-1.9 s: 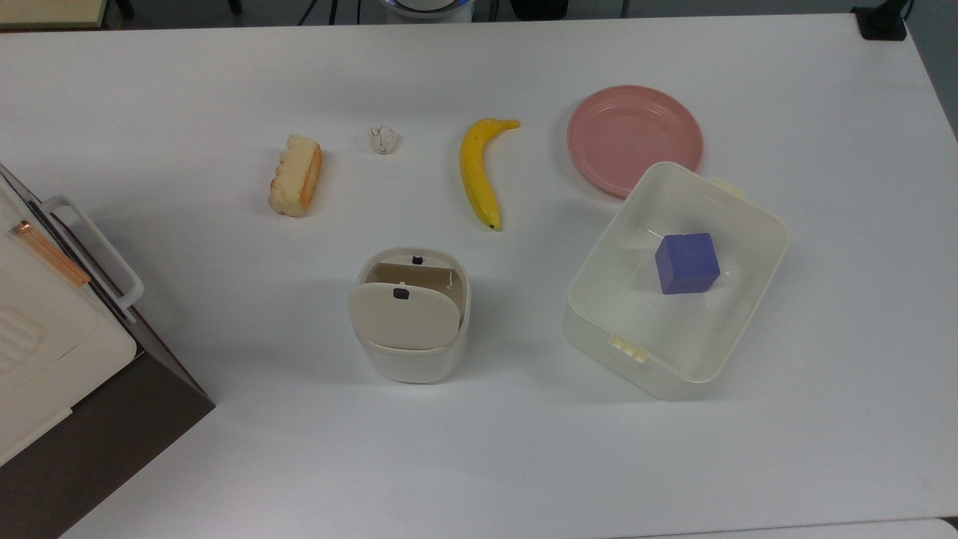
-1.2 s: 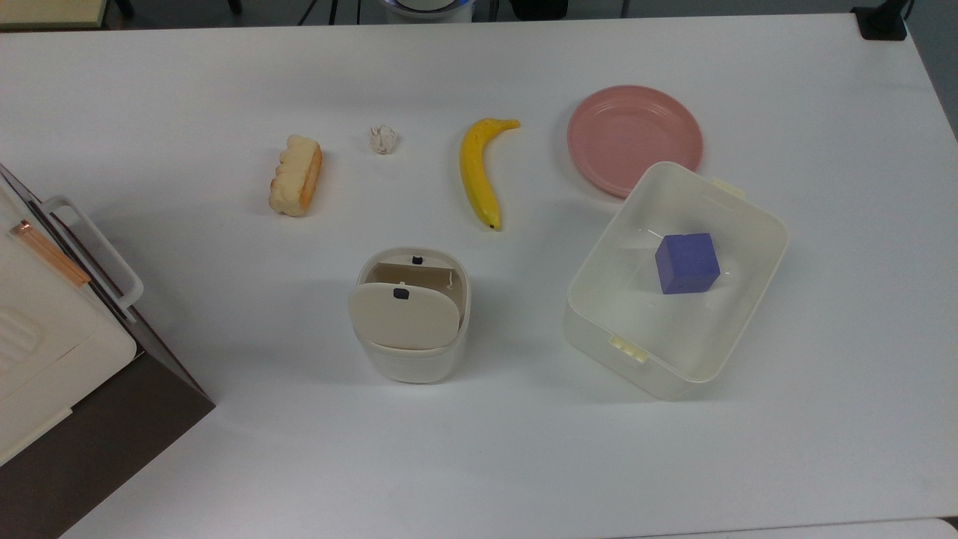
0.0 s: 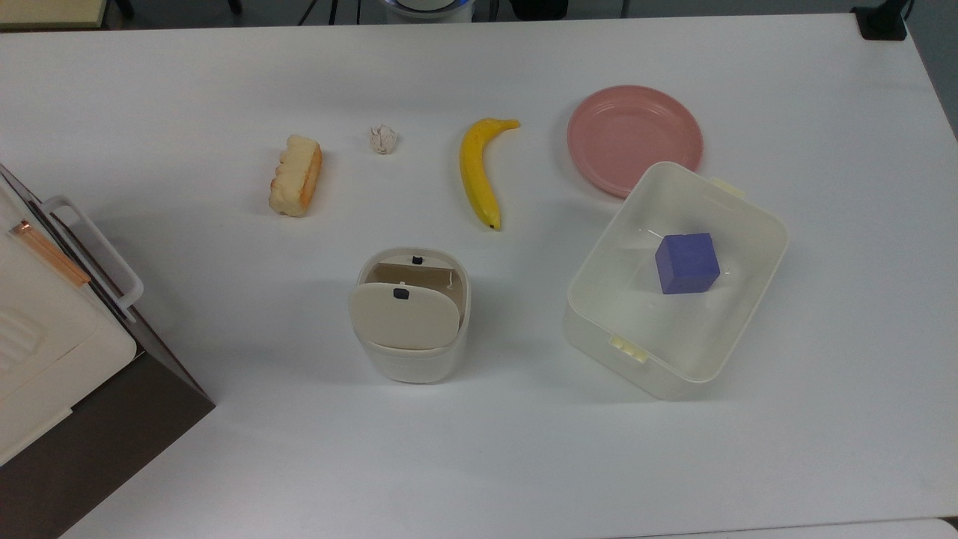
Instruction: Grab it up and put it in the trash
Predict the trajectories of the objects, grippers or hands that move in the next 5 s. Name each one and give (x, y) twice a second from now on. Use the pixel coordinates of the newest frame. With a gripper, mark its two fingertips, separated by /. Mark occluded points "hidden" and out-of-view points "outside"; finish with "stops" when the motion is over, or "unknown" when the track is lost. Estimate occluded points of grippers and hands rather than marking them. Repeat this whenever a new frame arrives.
gripper: outside outside outside outside outside outside (261, 25)/(342, 32) (325, 71)/(395, 70) (344, 95)/(407, 90) (337, 114)/(397, 109) (345, 132)/(396, 128)

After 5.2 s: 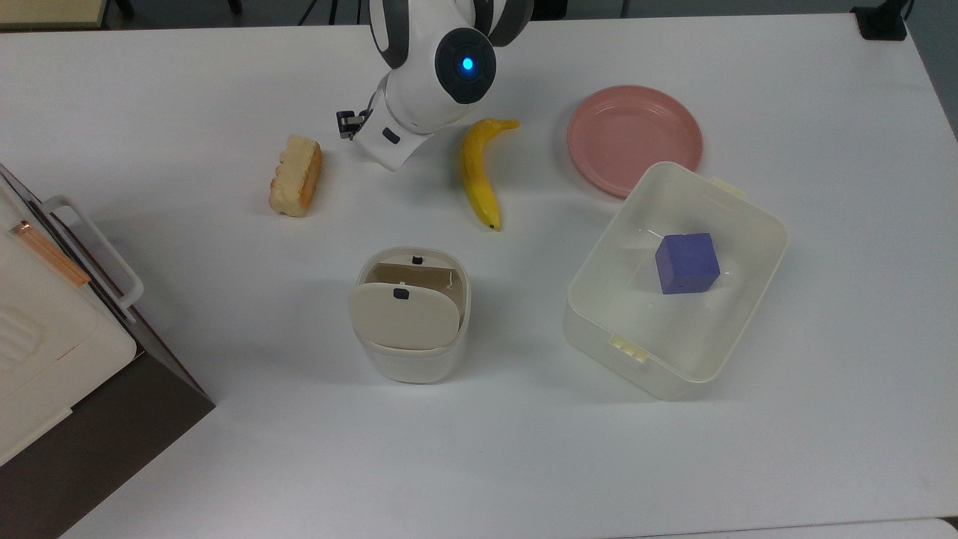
crumpled white paper ball: hidden (374, 156) (374, 156) hidden hidden hidden hidden (363, 223) (381, 262) (417, 279) (424, 281)
gripper: (353, 133)/(388, 130) (370, 132)/(370, 132) (352, 136)/(385, 134) (342, 142)/(398, 138) (350, 154)/(385, 152) (362, 155)/(374, 154) (357, 172)/(369, 173) (365, 224)/(378, 227) (365, 253)/(378, 258) (414, 300)/(426, 304) (392, 296)/(436, 311)

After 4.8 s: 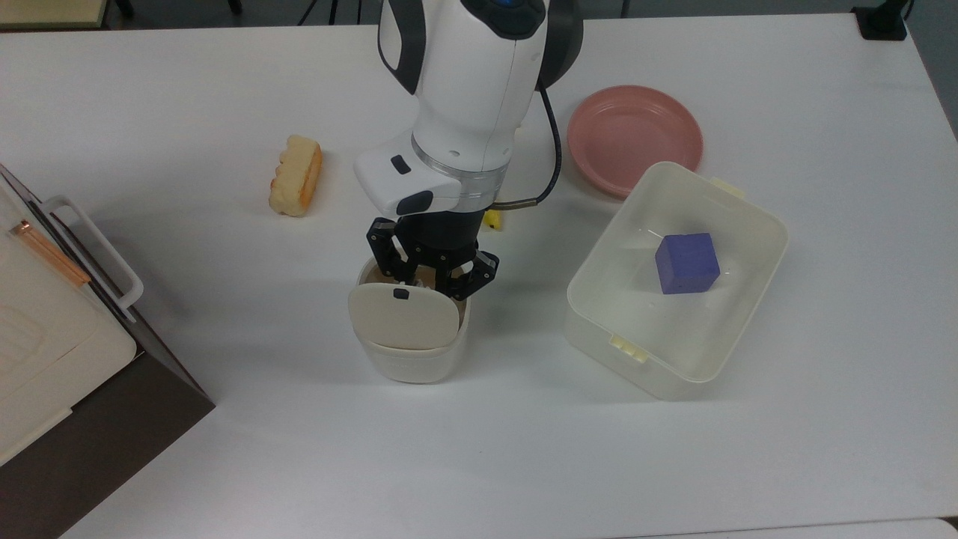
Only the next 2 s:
gripper: (408, 301)/(429, 308) (371, 283)/(446, 310) (283, 124)/(360, 159) (204, 22)/(282, 52) outside/(268, 18)

